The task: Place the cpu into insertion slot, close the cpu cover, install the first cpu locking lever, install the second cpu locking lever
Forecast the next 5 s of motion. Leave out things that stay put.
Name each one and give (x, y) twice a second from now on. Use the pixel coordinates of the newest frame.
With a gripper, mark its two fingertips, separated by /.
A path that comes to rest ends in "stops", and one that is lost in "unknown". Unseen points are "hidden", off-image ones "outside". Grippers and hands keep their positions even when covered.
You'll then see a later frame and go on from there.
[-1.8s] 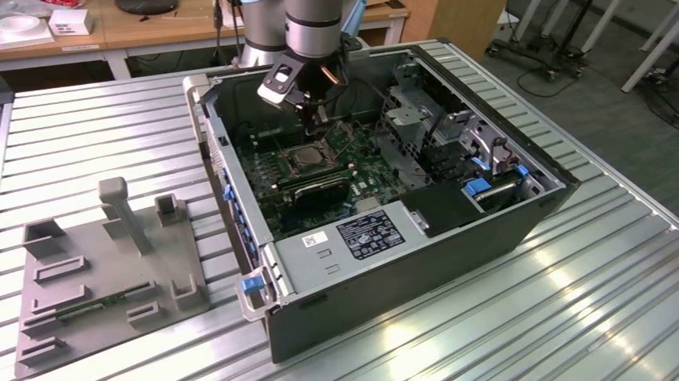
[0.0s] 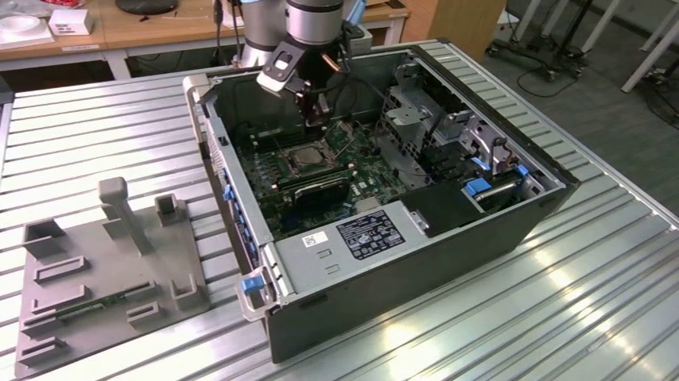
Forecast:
gripper: (311, 137)/(311, 136) (311, 135)/(311, 134) (311, 134)/(311, 134) (312, 134)/(312, 134) (314, 134)/(314, 134) (318, 133)/(317, 133) (322, 132)/(322, 132) (326, 131)/(326, 131) (331, 130)/(331, 129) (336, 128)/(336, 128) (341, 127)/(341, 127)

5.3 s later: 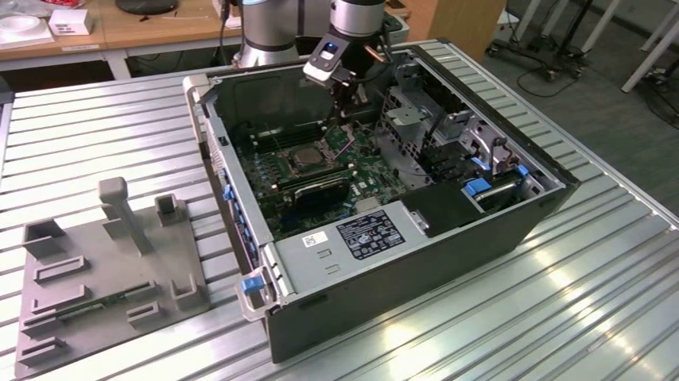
gripper: (344, 127)/(344, 126) (346, 126)/(346, 126) (347, 126)/(347, 126) (351, 125)/(351, 125) (357, 123)/(357, 123) (359, 123)/(359, 123) (360, 123)/(359, 123) (361, 123)/(361, 123) (360, 127)/(360, 127) stops

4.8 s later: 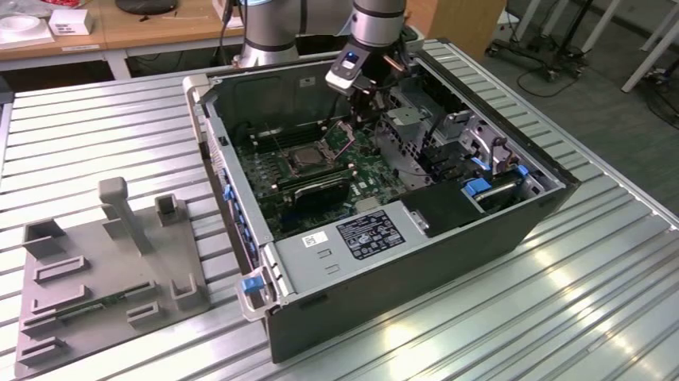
metal CPU cover: (338, 139) (338, 139) (338, 139) (338, 138) (337, 138) (337, 138) (336, 138) (332, 138) (326, 139) (319, 141) (314, 148)
gripper: (360, 130)/(359, 130) (359, 132)/(359, 132) (359, 133)/(359, 132) (359, 132)/(359, 132) (357, 132)/(357, 132) (355, 133)/(354, 133) (350, 134)/(350, 134) (344, 135)/(343, 134) (336, 135)/(336, 135) (328, 136)/(328, 136) (323, 137)/(323, 136)

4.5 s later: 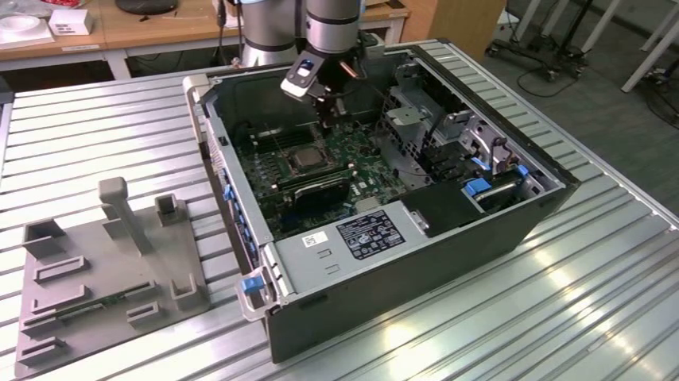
metal CPU cover: (319, 141) (314, 148) (309, 155) stops
gripper: (328, 136)/(328, 136) (323, 137)/(323, 136) (323, 137)/(323, 137) (323, 137)/(323, 137) (321, 138)/(321, 138) (320, 138)/(320, 138) (318, 139)/(318, 138) (314, 141)/(314, 140) (310, 142)/(310, 142) stops

